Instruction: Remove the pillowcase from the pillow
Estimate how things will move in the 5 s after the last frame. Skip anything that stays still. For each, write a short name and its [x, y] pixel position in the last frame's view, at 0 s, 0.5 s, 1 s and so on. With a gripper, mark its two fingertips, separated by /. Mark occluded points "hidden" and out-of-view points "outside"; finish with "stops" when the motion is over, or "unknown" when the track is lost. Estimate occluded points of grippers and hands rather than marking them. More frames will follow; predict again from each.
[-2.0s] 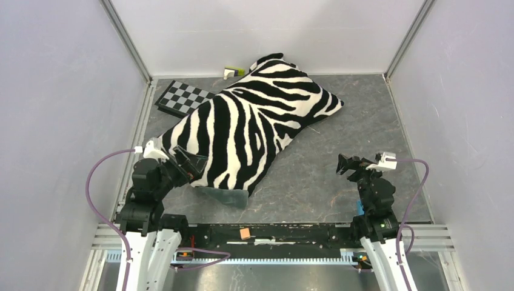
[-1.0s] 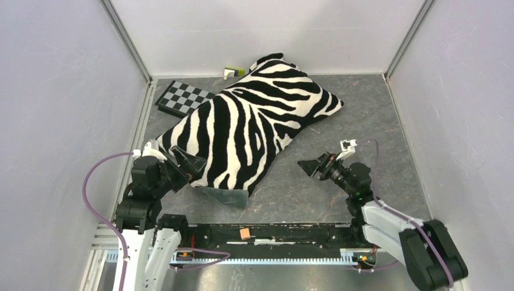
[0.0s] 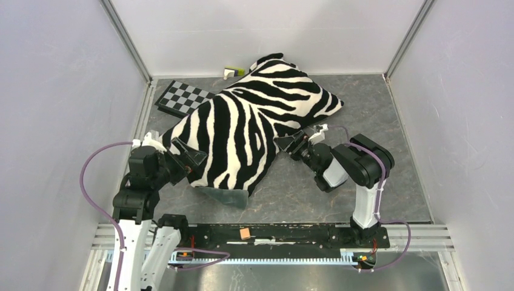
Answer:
zebra and grey pillowcase: [248, 126] [254, 122] [291, 140] [317, 145] [315, 125] [318, 126] [318, 125] [320, 125] [323, 125] stops
robot's left gripper: [190, 167]/[205, 153] [193, 164]/[208, 153] [196, 134]/[211, 129] [207, 144]/[219, 141] [215, 161]/[227, 151] [233, 163]/[245, 152] [237, 159]/[249, 147] [251, 144]/[264, 134] [254, 146]/[269, 137] [258, 139]/[276, 131] [251, 145]/[267, 139]
robot's right gripper: [274, 139]/[281, 144] [280, 125]/[280, 125] [309, 89]/[309, 89] [294, 88]/[312, 87] [280, 132]/[300, 121] [255, 148]/[274, 133] [275, 139]/[294, 127] [278, 135]/[298, 123] [299, 133]/[300, 133] [295, 138]/[295, 138] [298, 138]/[298, 138]

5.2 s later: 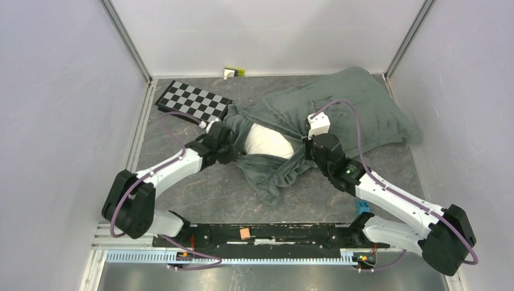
zebra and grey pillowcase: [324, 124] [321, 127] [318, 128] [317, 129] [315, 129] [315, 129] [325, 129] [329, 128] [331, 127] [327, 124] [324, 121]
white pillow: [316, 125] [314, 127] [313, 127] hidden hidden [313, 129] [322, 128] [326, 127] [328, 126] [325, 125] [323, 124]
robot's left gripper: [236, 156]/[239, 155] [243, 165]/[243, 165] [243, 165]/[243, 165] [240, 166]/[240, 166] [241, 171]/[241, 171] [248, 166]/[248, 166] [264, 169]/[264, 169] [266, 176]/[277, 175] [276, 188]/[290, 190] [274, 191]/[285, 192] [249, 159]/[261, 155]
robot's right gripper: [305, 140]/[305, 140] [282, 156]/[297, 144] [245, 161]/[256, 144] [254, 159]/[268, 143] [260, 159]/[269, 149] [272, 144]/[272, 144] [281, 139]/[281, 139] [273, 141]/[273, 141] [272, 140]/[272, 140] [277, 122]/[277, 122] [293, 124]/[293, 124]

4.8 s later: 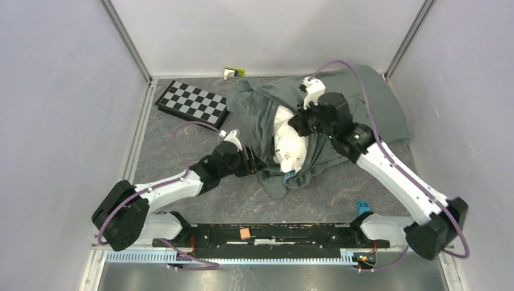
zebra and grey pillowcase: [323, 121] [326, 122] [328, 127] [331, 126] [331, 126] [331, 127] [331, 127] [332, 132] [334, 142] [328, 142] [328, 142]
white pillow: [322, 123] [325, 128] [328, 129] [328, 129] [328, 129] [326, 130] [323, 131] [318, 136] [311, 146] [306, 145] [306, 145]
robot's left gripper: [254, 168]/[266, 165] [245, 161]/[259, 157] [237, 154]/[256, 153] [246, 137]/[268, 138] [252, 132]/[275, 134] [237, 126]/[256, 125] [232, 133]/[240, 132] [248, 133]/[252, 131] [252, 118]/[265, 111] [201, 116]/[216, 103] [215, 155]/[224, 142]
robot's right gripper: [289, 121]/[289, 121] [294, 135]/[294, 135] [283, 136]/[283, 136] [284, 138]/[284, 138] [285, 140]/[285, 140] [287, 142]/[287, 142] [299, 144]/[299, 144] [276, 162]/[276, 162] [265, 161]/[276, 149] [275, 151]/[294, 136] [271, 153]/[290, 139]

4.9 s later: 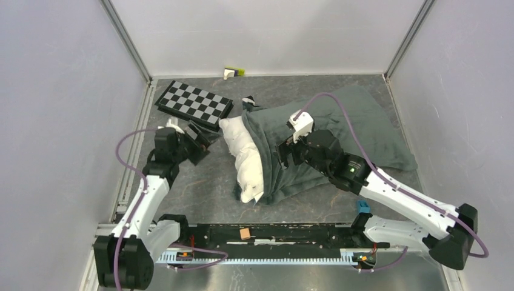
zebra and grey pillowcase: [328, 142] [328, 142] [328, 142] [330, 142] [316, 142] [293, 144] [299, 145] [300, 145] [306, 145] [303, 145] [301, 145]
white pillow: [306, 145] [306, 145] [306, 145] [306, 145] [292, 144] [280, 146] stops
robot's left gripper: [210, 150]/[221, 136] [242, 165]/[253, 155] [241, 168]/[252, 157] [251, 166]/[255, 163] [220, 149]/[220, 149] [221, 148]/[221, 148] stops
robot's right gripper: [274, 152]/[293, 138] [260, 157]/[278, 143] [268, 153]/[282, 143] [276, 152]/[278, 150] [339, 134]/[339, 134] [269, 164]/[287, 148] [224, 165]/[242, 147] [234, 161]/[252, 148] [256, 154]/[277, 142] [250, 156]/[269, 141] [244, 150]/[261, 136]

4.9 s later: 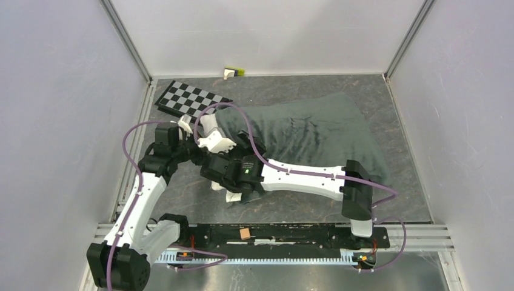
zebra and grey pillowcase: [300, 145] [314, 142] [315, 144] [316, 145] [316, 145] [319, 143] [316, 143] [315, 145] [314, 147] [314, 147] [321, 150]
robot's left gripper: [223, 152]/[223, 152] [223, 149]/[223, 149] [216, 145]/[216, 145] [206, 154]/[219, 142] [222, 162]/[235, 152] [227, 151]/[227, 151] [220, 151]/[220, 151] [227, 154]/[227, 154] [227, 156]/[227, 156] [226, 156]/[226, 156] [223, 153]/[223, 153]
robot's right gripper: [241, 151]/[258, 137] [288, 141]/[310, 135] [310, 137]/[333, 133] [299, 146]/[319, 139] [295, 150]/[313, 141] [310, 146]/[333, 141] [304, 148]/[326, 139] [277, 128]/[297, 112] [244, 118]/[260, 103] [266, 108]/[269, 106] [313, 101]/[313, 101]

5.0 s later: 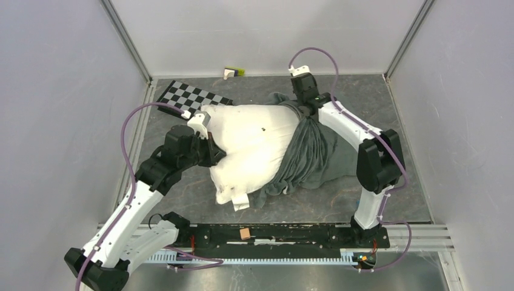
zebra and grey pillowcase: [321, 150] [326, 150] [319, 148] [317, 144] [318, 144] [317, 142] [312, 138] [303, 126] [329, 121] [324, 110] [308, 104]
white pillow: [271, 148] [271, 147] [271, 146] [269, 144] [268, 144] [266, 142] [259, 136] [256, 132] [263, 130] [262, 129] [255, 132]
robot's left gripper: [223, 153]/[223, 153] [224, 150]/[224, 150] [228, 148]/[228, 148] [223, 141]/[223, 141] [222, 141]/[222, 141] [219, 140]/[219, 140] [198, 126]/[198, 126] [195, 132]/[195, 132] [198, 141]/[210, 125] [194, 137]/[209, 124] [186, 137]/[202, 124]
robot's right gripper: [315, 102]/[315, 102] [314, 93]/[324, 90] [294, 134]/[315, 121] [281, 176]/[296, 160] [270, 190]/[286, 172] [267, 193]/[271, 187] [303, 169]/[303, 169] [327, 149]/[327, 149] [320, 89]/[320, 89] [306, 66]/[306, 66] [282, 68]/[304, 62]

